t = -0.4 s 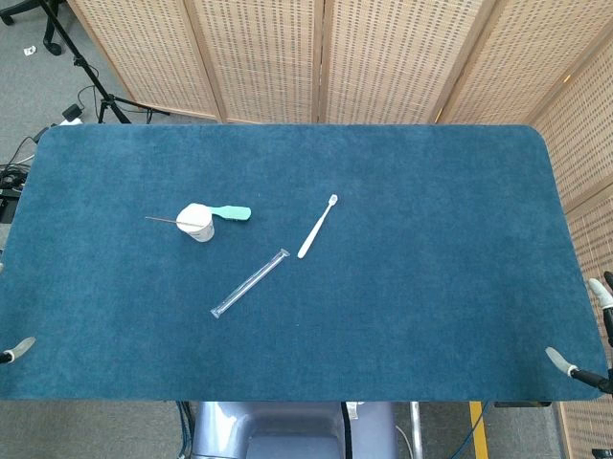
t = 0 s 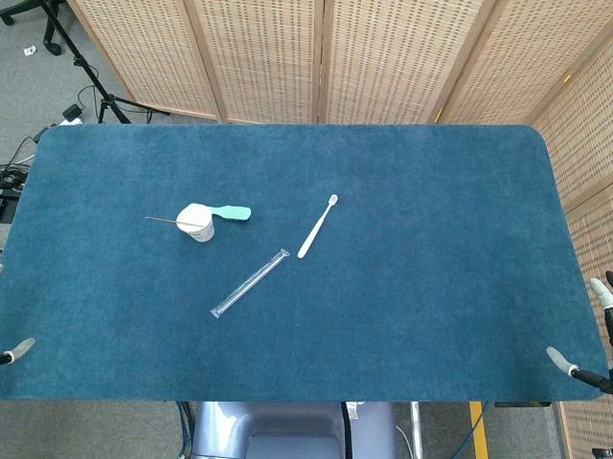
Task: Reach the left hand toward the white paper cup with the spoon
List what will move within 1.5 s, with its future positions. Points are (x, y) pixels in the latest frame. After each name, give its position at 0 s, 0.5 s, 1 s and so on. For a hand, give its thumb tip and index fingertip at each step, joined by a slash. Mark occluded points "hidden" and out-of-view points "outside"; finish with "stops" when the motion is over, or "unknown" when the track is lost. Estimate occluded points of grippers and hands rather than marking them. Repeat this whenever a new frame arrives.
left robot hand: (34, 339)/(2, 266) (52, 320)/(30, 257) (105, 275)/(118, 236) (136, 260)/(148, 227)
right robot hand: (549, 348)/(592, 279) (551, 347)/(597, 278) (555, 342)/(602, 273) (559, 340)/(609, 271)

